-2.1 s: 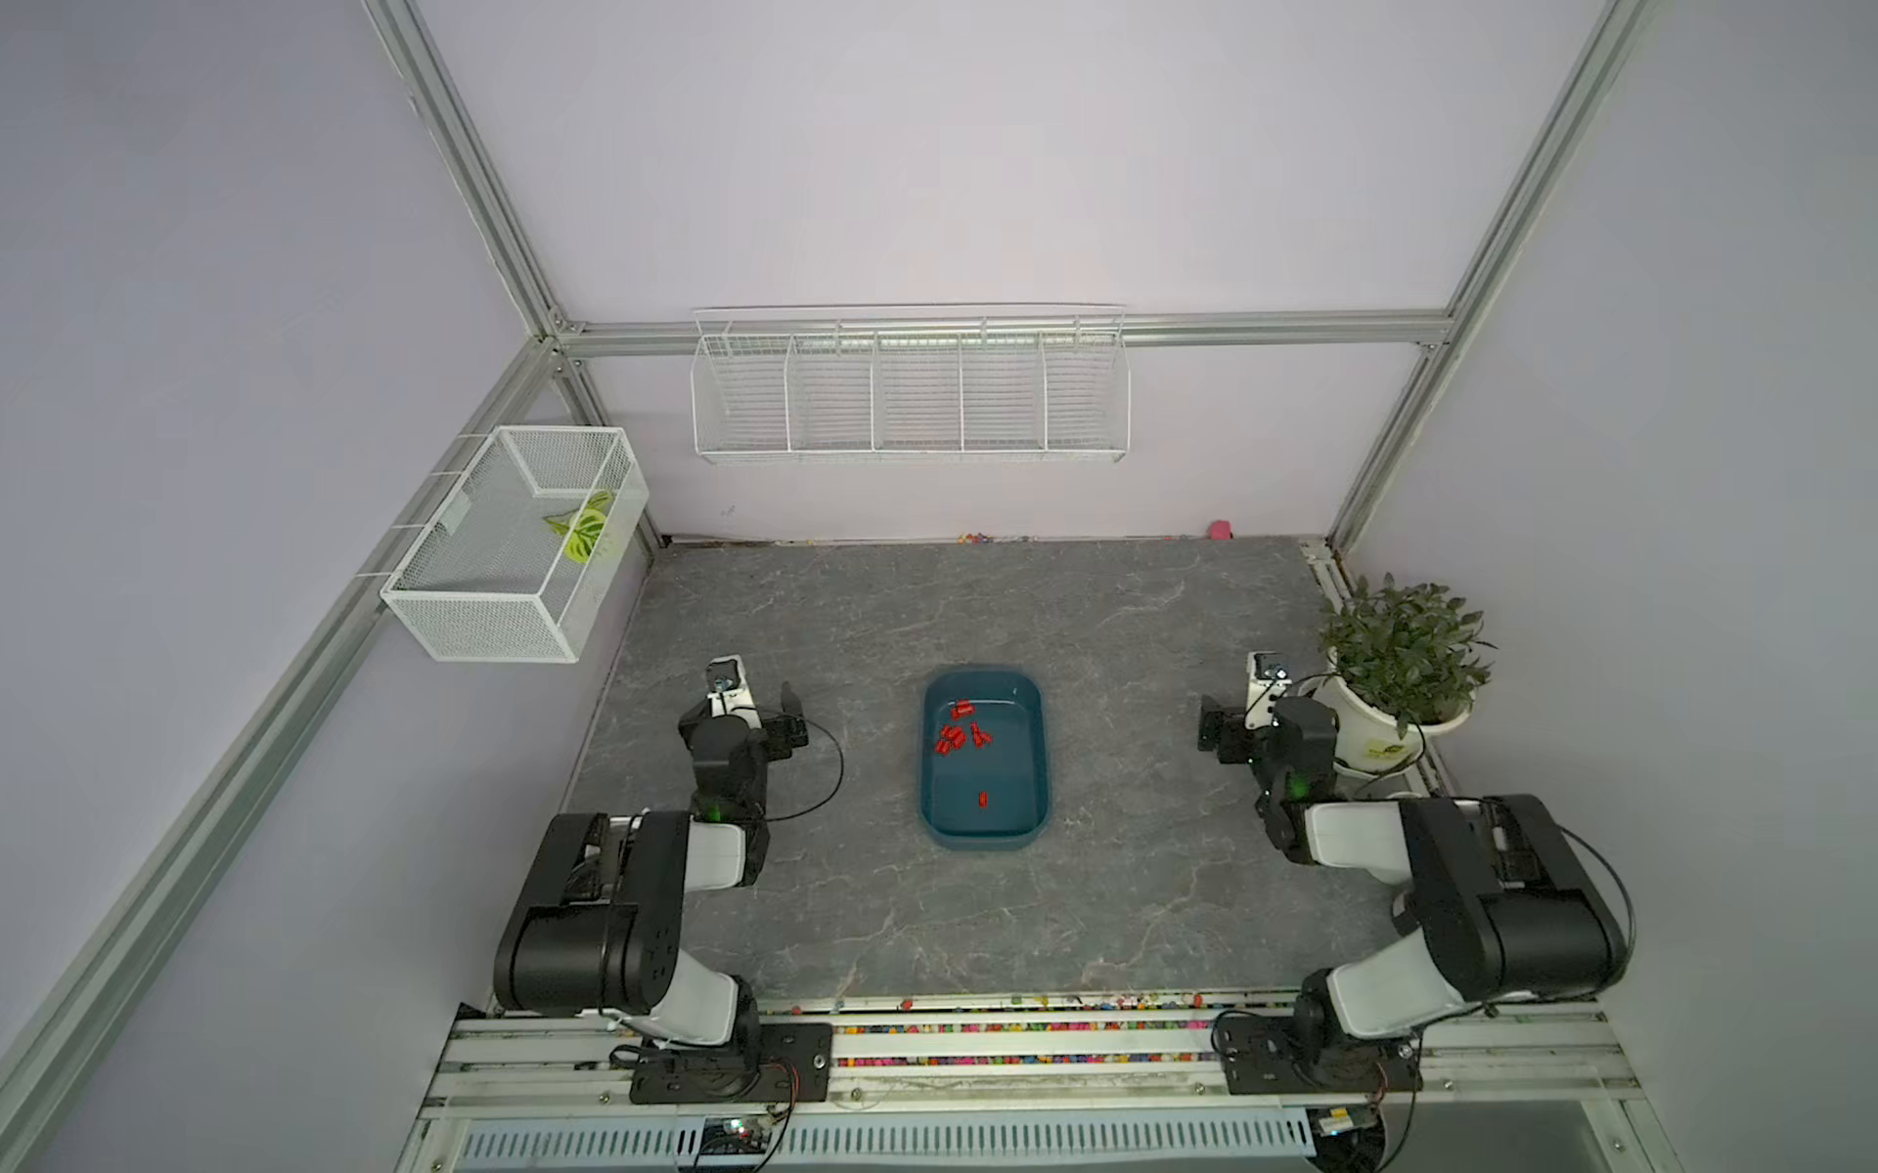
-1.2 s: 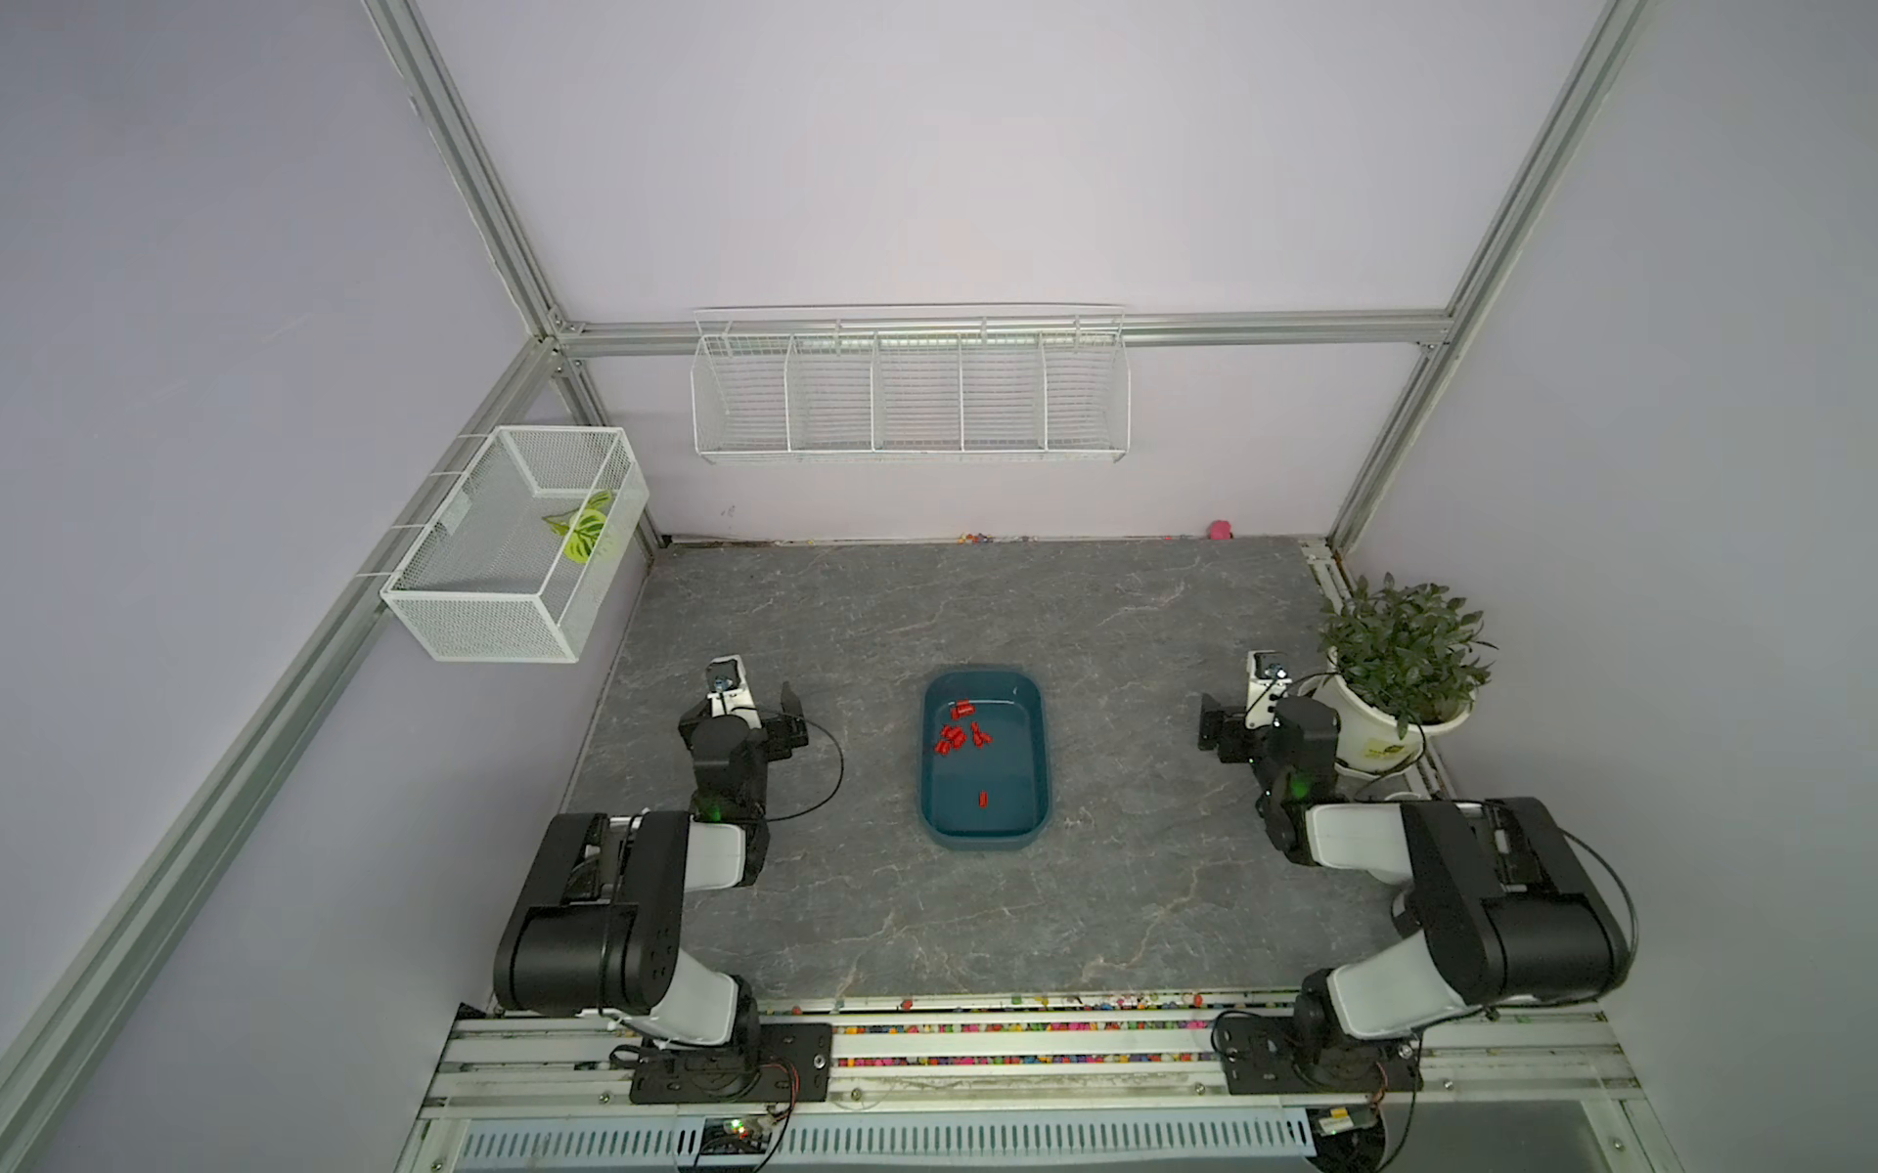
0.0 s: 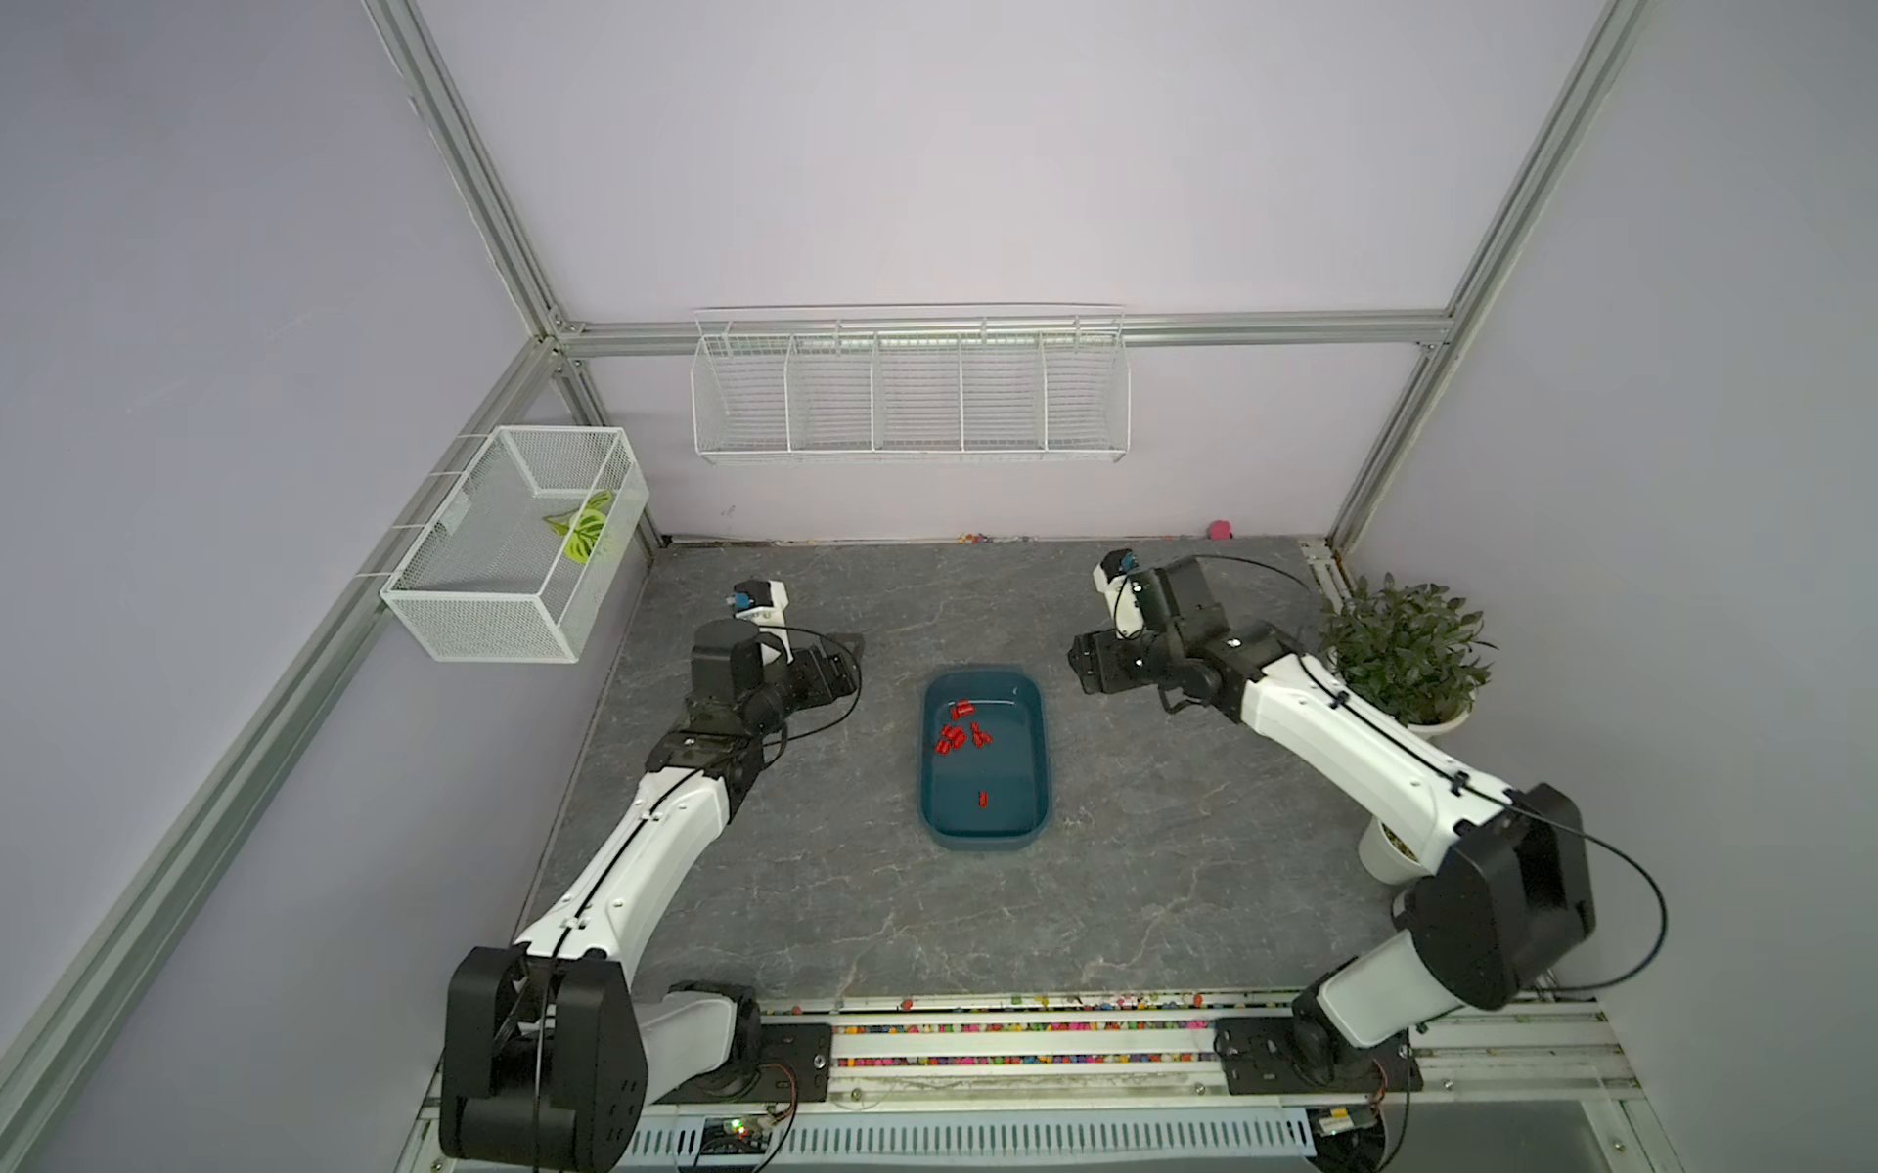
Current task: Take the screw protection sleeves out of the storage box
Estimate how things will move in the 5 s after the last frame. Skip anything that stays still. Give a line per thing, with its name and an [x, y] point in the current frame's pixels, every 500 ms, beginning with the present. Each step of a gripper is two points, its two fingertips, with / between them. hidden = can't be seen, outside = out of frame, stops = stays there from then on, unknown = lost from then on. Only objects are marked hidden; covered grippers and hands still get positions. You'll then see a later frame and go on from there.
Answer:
left gripper: [851, 669]/[860, 639] [866, 680]/[869, 654] [889, 692]/[889, 669] stops
right gripper: [1074, 674]/[1077, 648] [977, 721]/[968, 704] [968, 730]/[962, 716] [971, 732]/[967, 718] [974, 733]/[971, 721] [974, 736]/[971, 724] [971, 736]/[968, 727] [977, 736]/[974, 727] stops

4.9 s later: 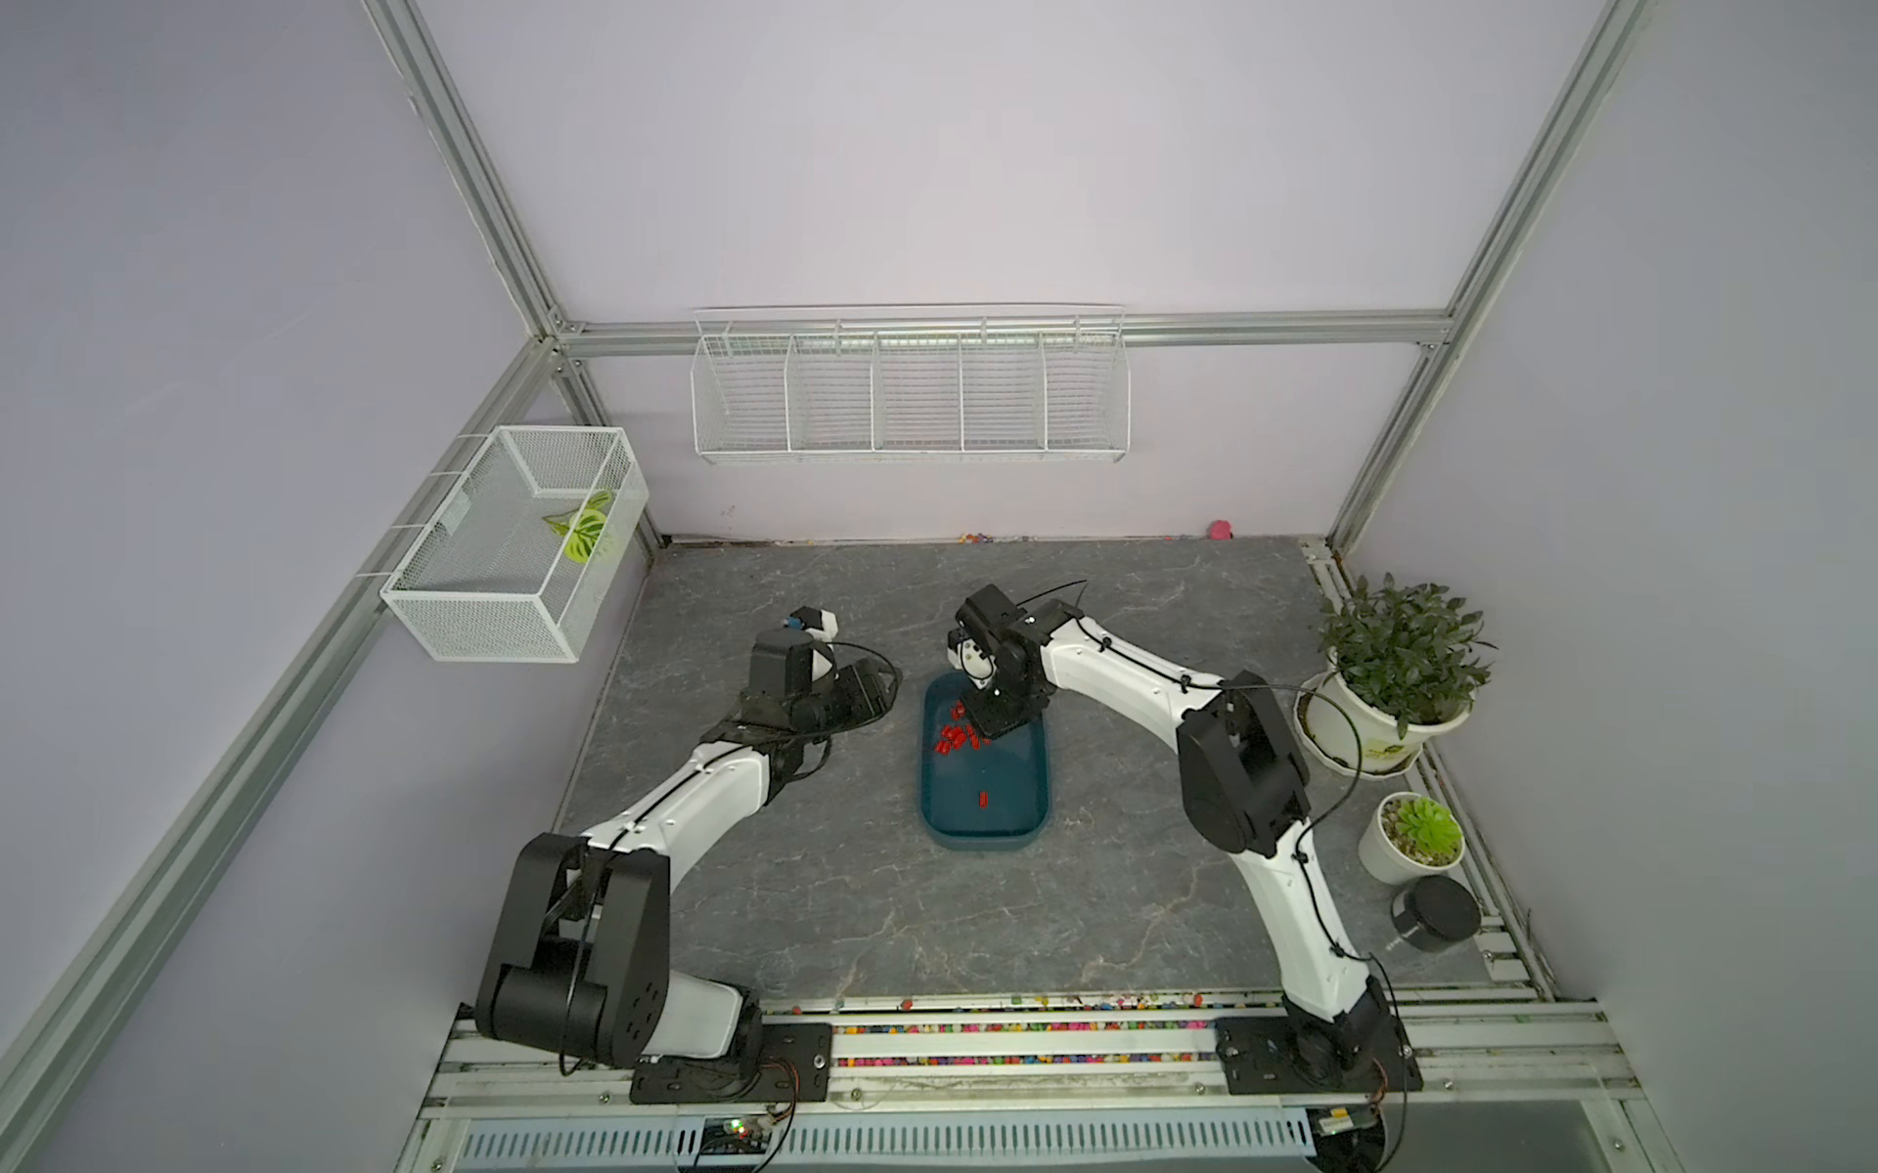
red screw sleeve: [980, 739] [980, 739] hidden hidden hidden hidden hidden hidden hidden hidden [1086, 765]
left gripper: [895, 689]/[892, 669] [895, 689]/[892, 669] [895, 689]/[892, 669] [895, 689]/[892, 669] [895, 689]/[892, 669] [896, 689]/[893, 669] [904, 689]/[901, 669] [917, 690]/[915, 671] [917, 693]/[917, 676] [914, 700]/[914, 686] [920, 719]/[920, 705]
right gripper: [986, 733]/[983, 721] [983, 738]/[980, 727] [983, 739]/[980, 730] [983, 739]/[980, 733] [997, 727]/[994, 721] [1040, 717]/[1037, 711] [1108, 741]/[1105, 735] [1098, 756]/[1095, 751] [1089, 765]/[1086, 759] [1084, 756]/[1081, 747] [1053, 731]/[1050, 722]

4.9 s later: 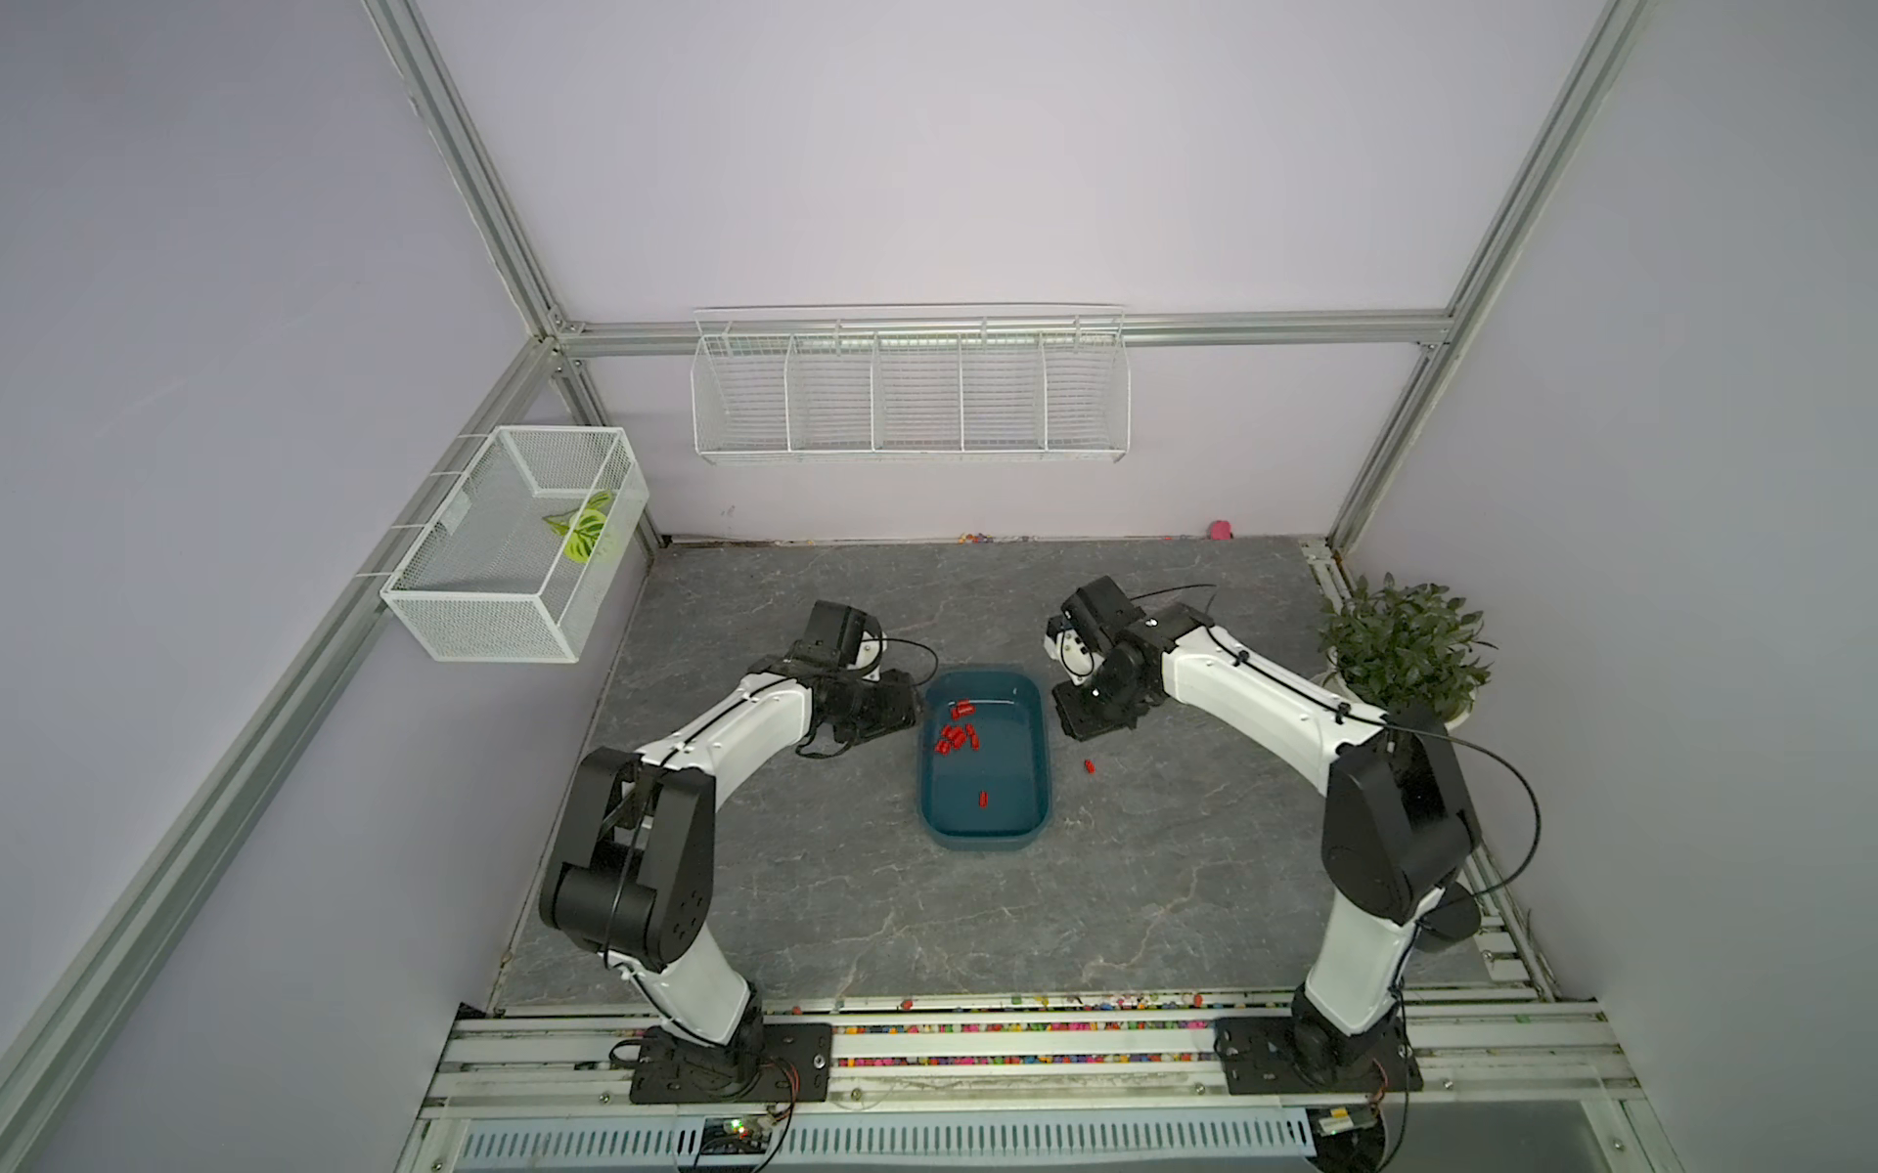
right gripper: [1071, 730]/[1068, 721] [1004, 734]/[1001, 723] [980, 739]/[977, 727] [976, 739]/[973, 727] [972, 741]/[969, 730] [967, 742]/[964, 735] [965, 742]/[962, 736] [970, 742]/[967, 736] [1004, 726]/[1001, 720] [1077, 736]/[1074, 730] [1086, 745]/[1083, 739]

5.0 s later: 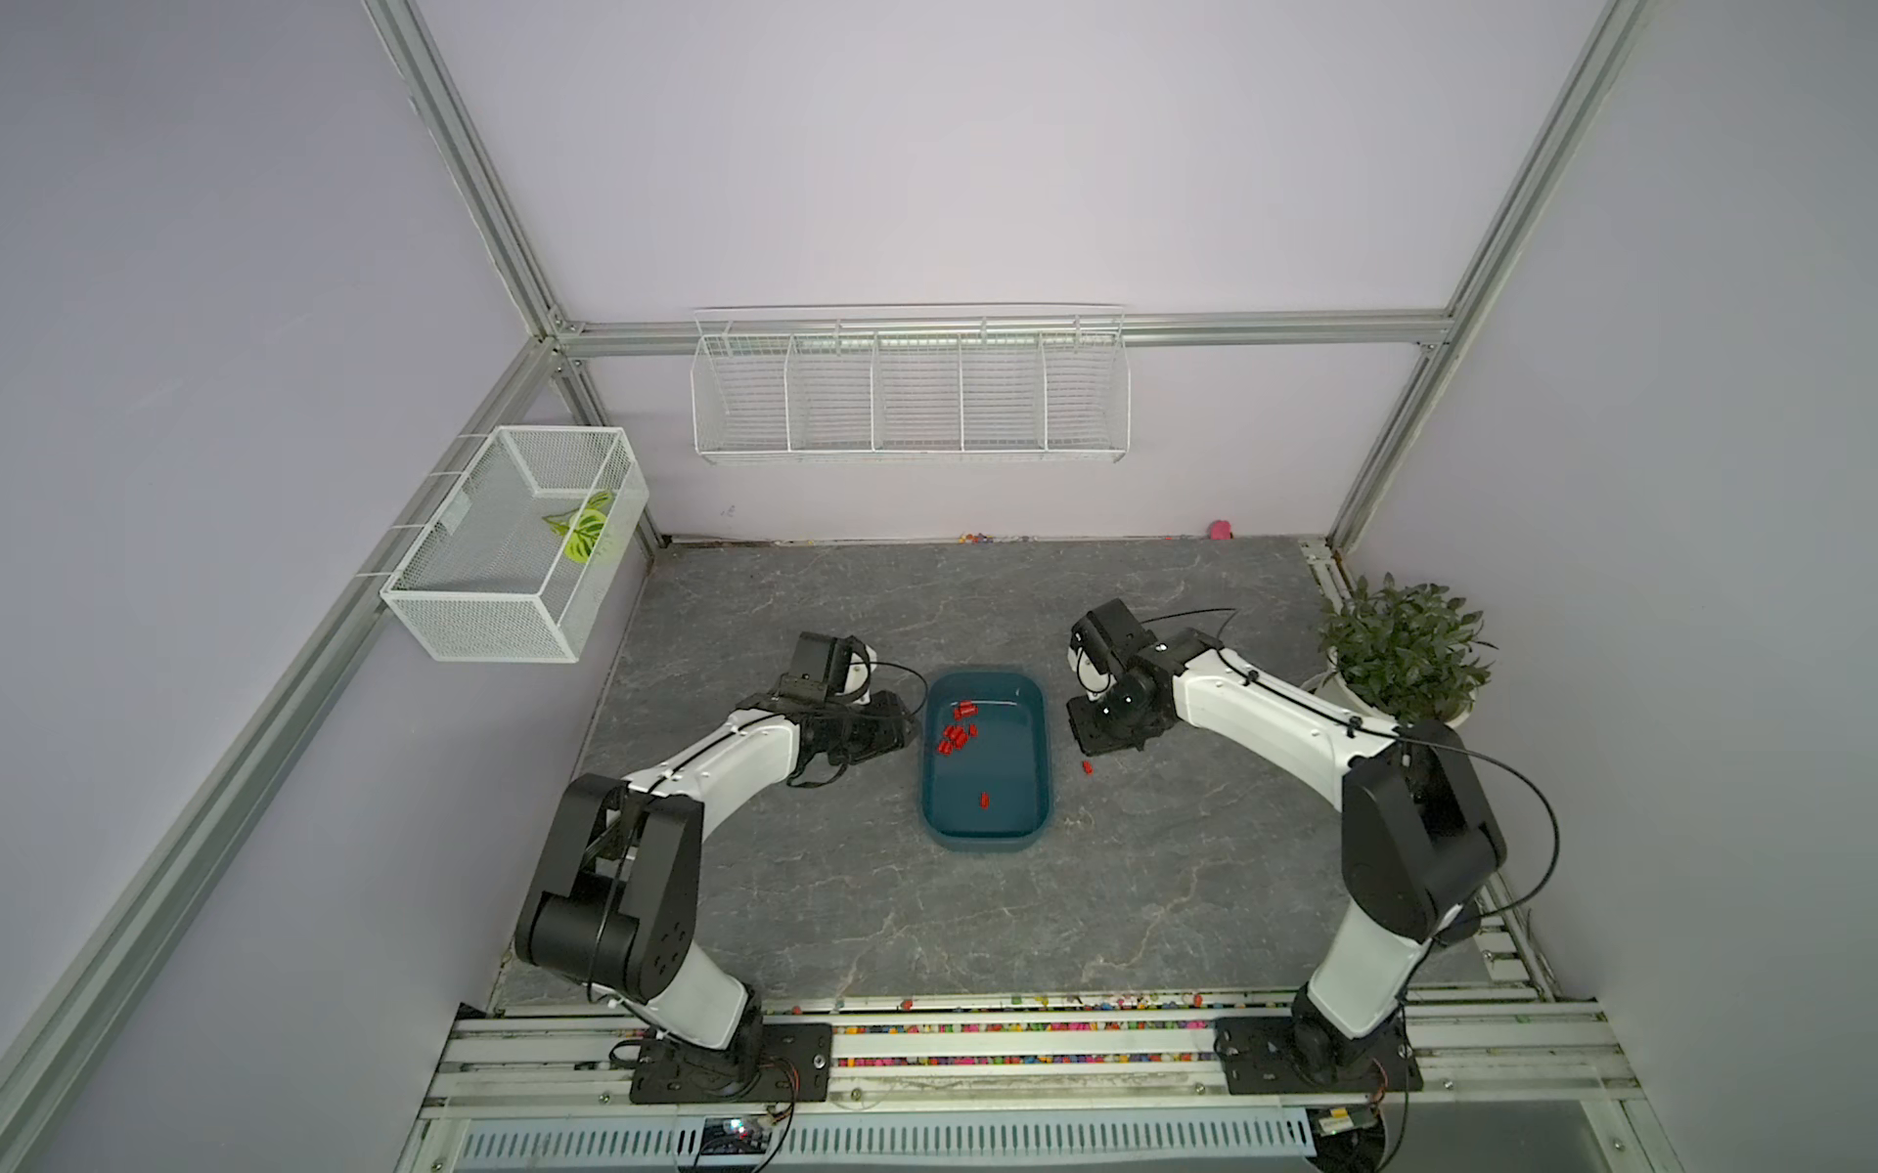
right gripper: [1086, 745]/[1083, 739] [1092, 765]/[1089, 760] [1098, 765]/[1094, 760] [1100, 765]/[1098, 757] [1100, 758]/[1098, 749] [1100, 721]/[1098, 710] [1018, 718]/[1015, 707] [977, 727]/[974, 716] [971, 734]/[968, 722] stops

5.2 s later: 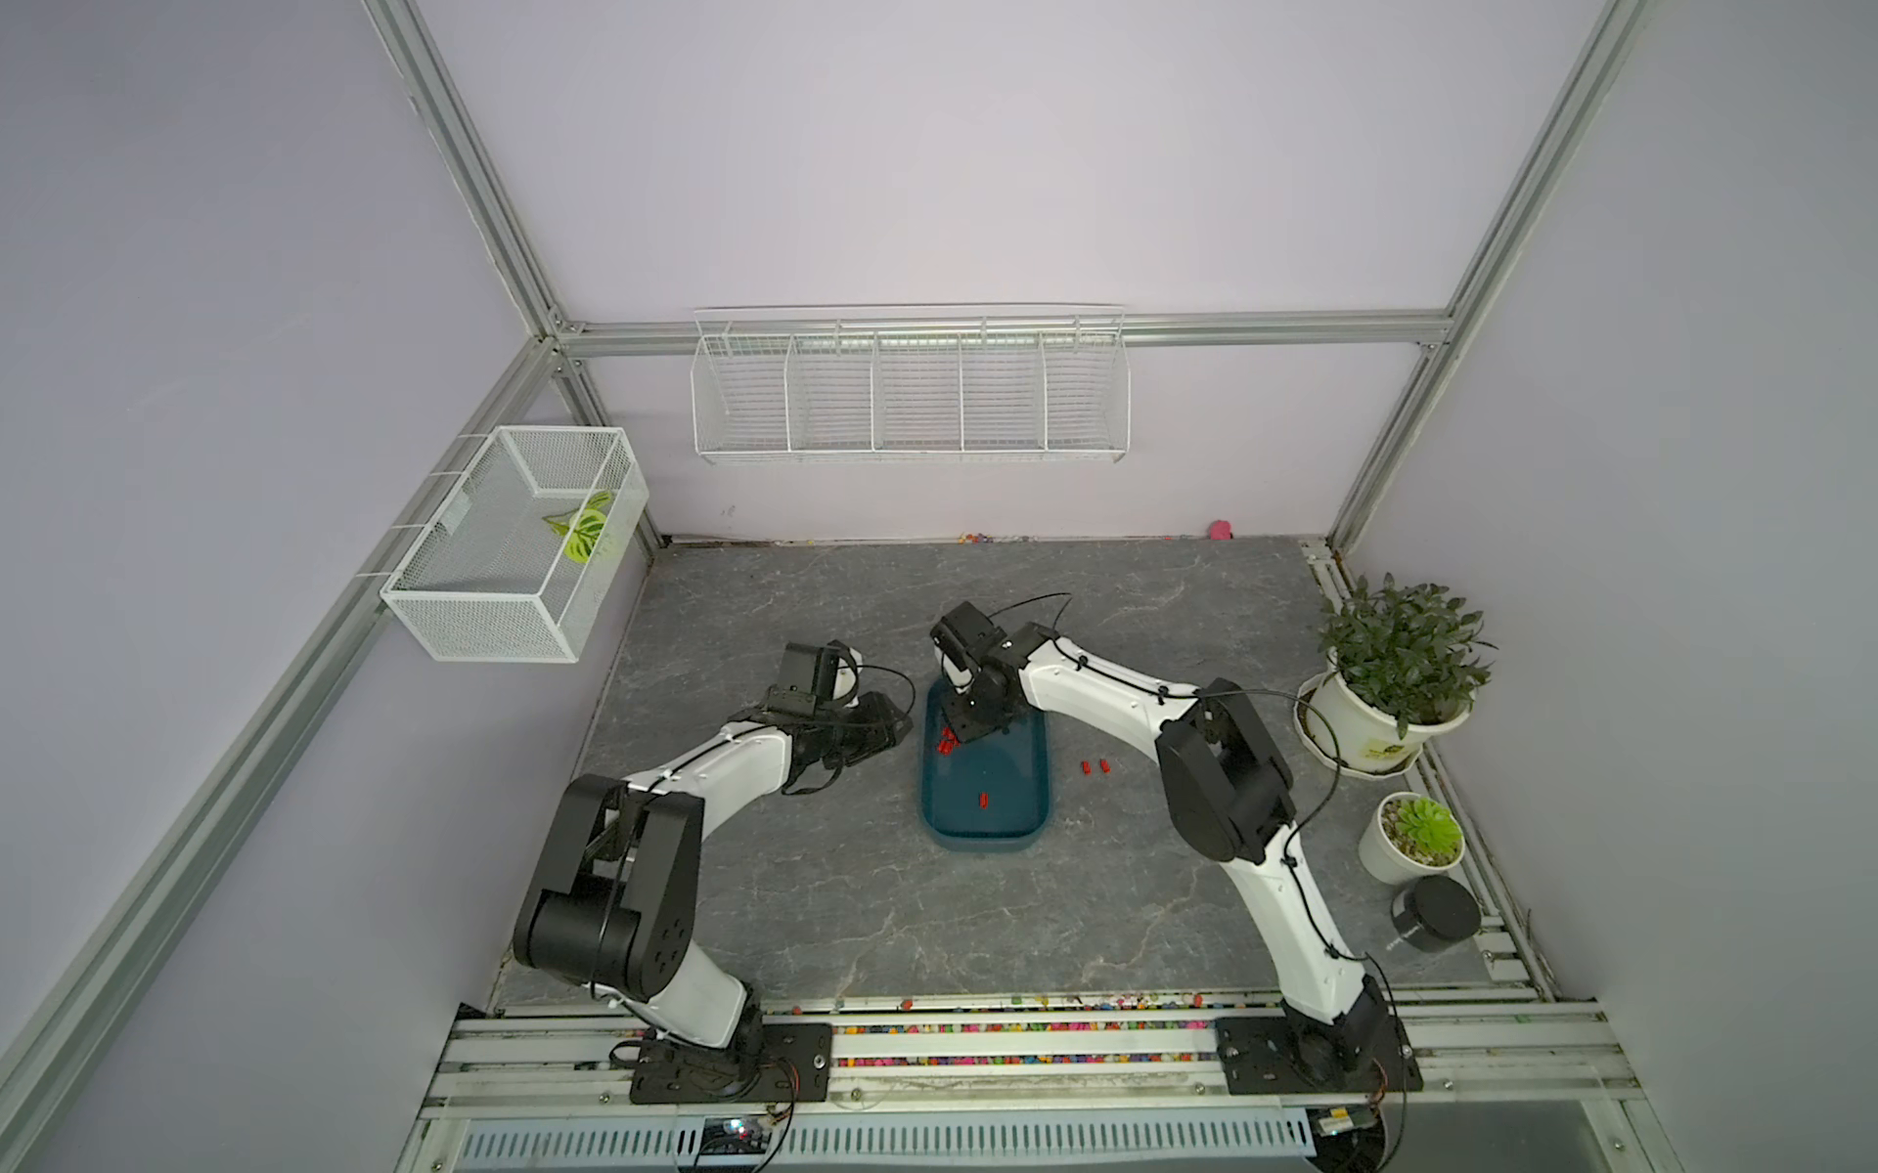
right gripper: [962, 736]/[959, 730] [962, 736]/[959, 730] [967, 736]/[964, 726] [967, 736]/[964, 724] [965, 736]/[962, 725] [962, 736]/[959, 730] [965, 736]/[962, 730] [982, 723]/[980, 717] [1033, 716]/[1030, 710] [1081, 741]/[1078, 735] [1086, 753]/[1083, 746]

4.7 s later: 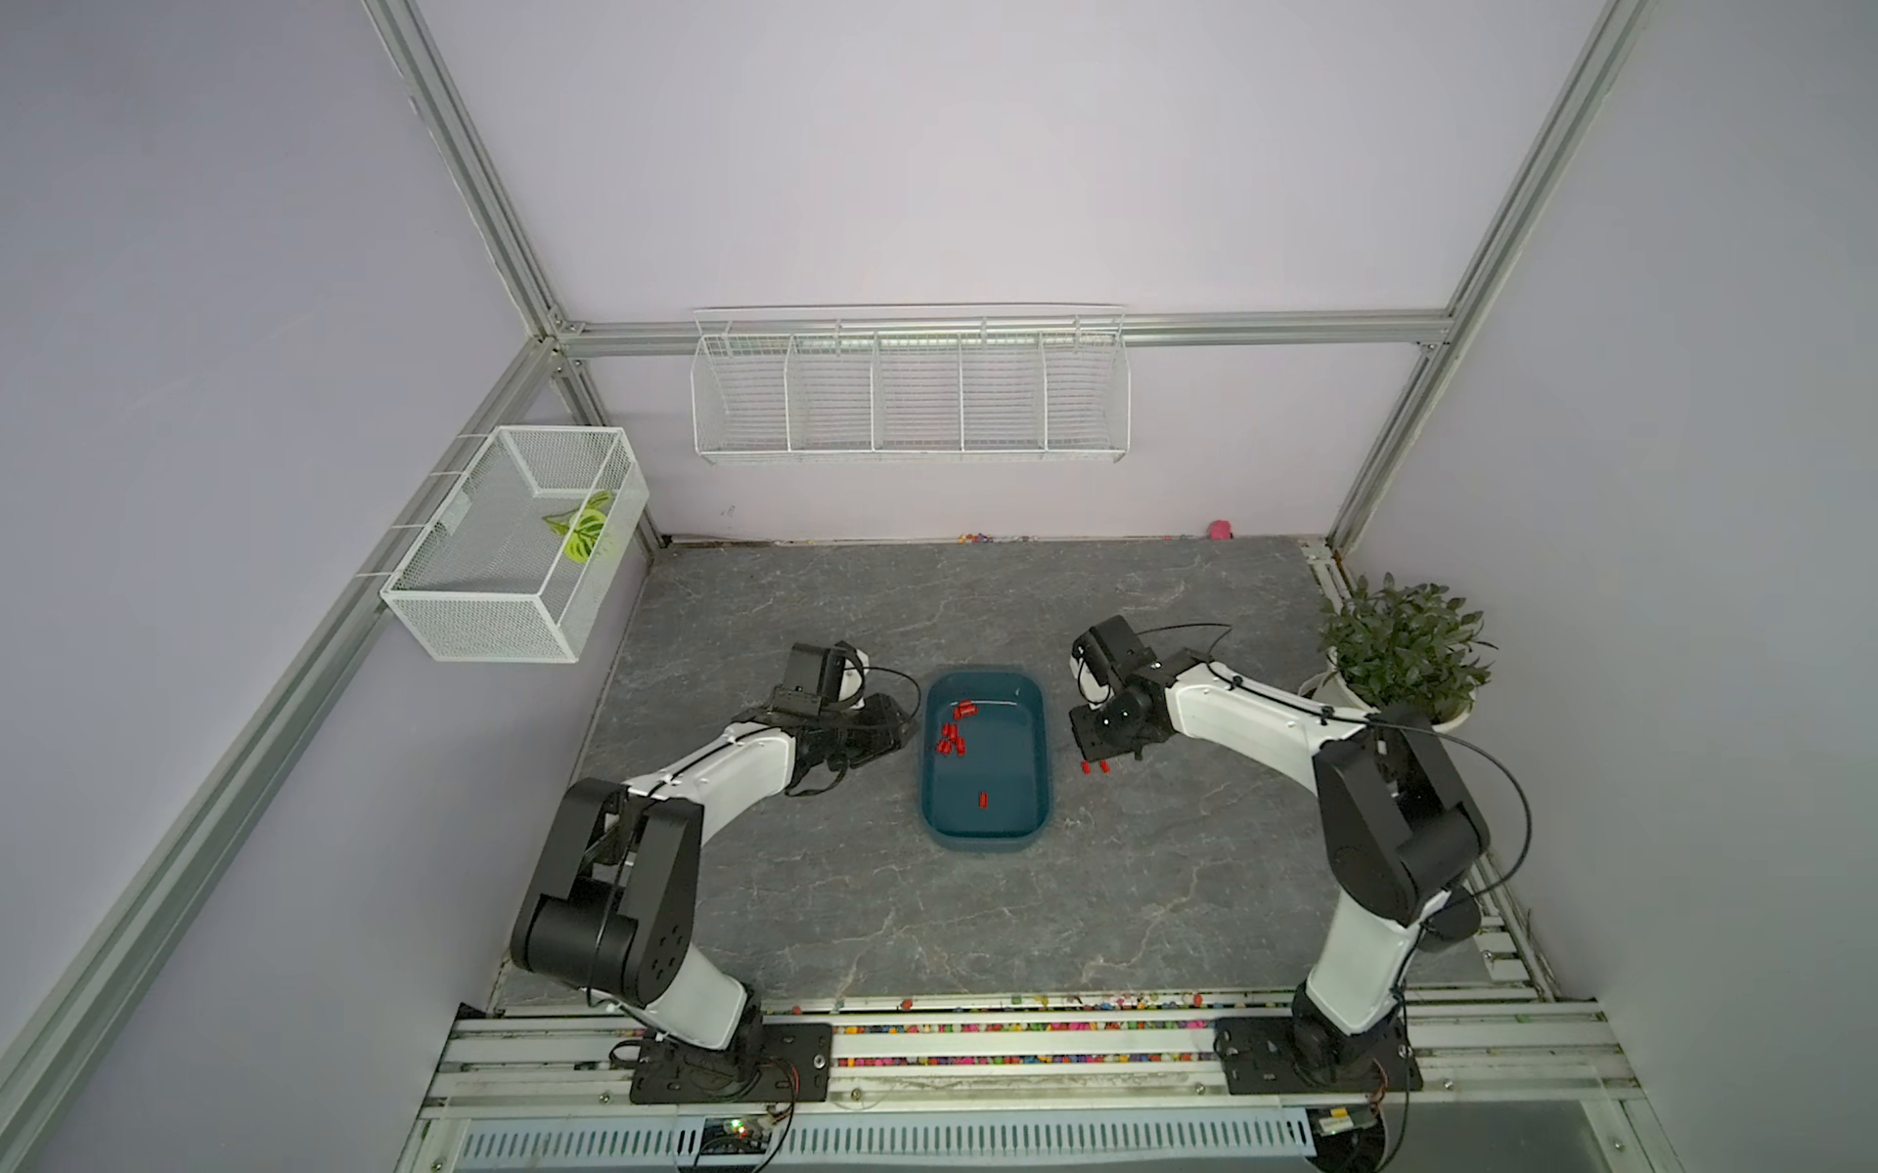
right gripper: [1086, 751]/[1083, 745] [1086, 754]/[1083, 747] [1086, 753]/[1083, 744] [1068, 718]/[1065, 710] [1015, 716]/[1012, 704] [965, 751]/[962, 740] stops

